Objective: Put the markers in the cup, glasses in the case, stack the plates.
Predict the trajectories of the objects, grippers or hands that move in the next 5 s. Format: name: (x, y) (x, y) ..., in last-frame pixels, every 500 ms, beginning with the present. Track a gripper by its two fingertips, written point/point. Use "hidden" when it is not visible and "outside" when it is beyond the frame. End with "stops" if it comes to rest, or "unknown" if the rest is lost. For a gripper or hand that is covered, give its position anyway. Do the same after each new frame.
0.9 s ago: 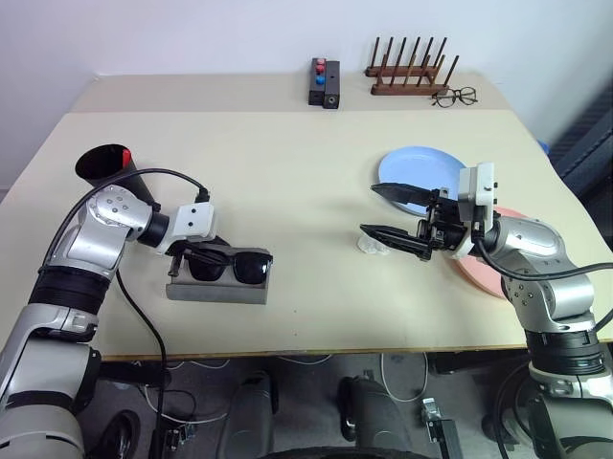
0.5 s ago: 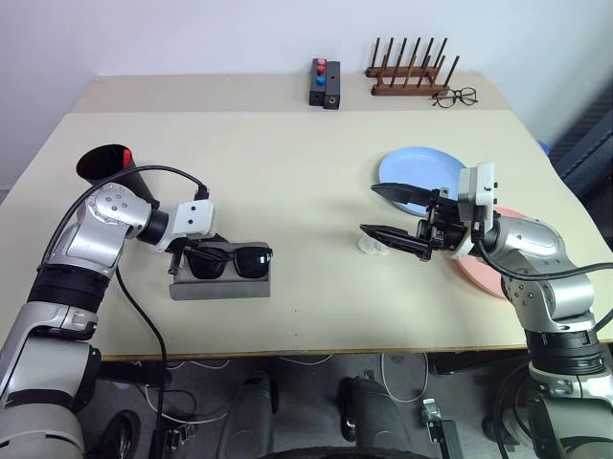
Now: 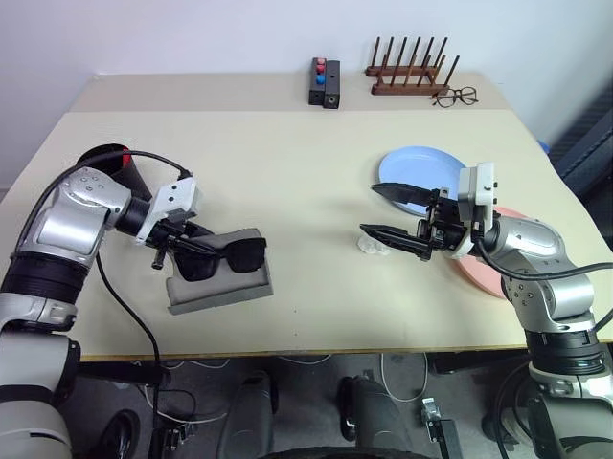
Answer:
black sunglasses: (220, 258) (223, 265) (225, 272) (224, 275) (224, 275) (224, 275) (226, 271) (228, 264) stops
left gripper: (219, 239)/(218, 253) (225, 241)/(223, 260) (229, 245)/(227, 268) (231, 244)/(229, 271) (228, 221)/(228, 252) (225, 219)/(221, 252) (229, 249)/(218, 285) (230, 246)/(225, 283) (228, 237)/(226, 270) (216, 213)/(217, 242) (196, 192)/(200, 222)

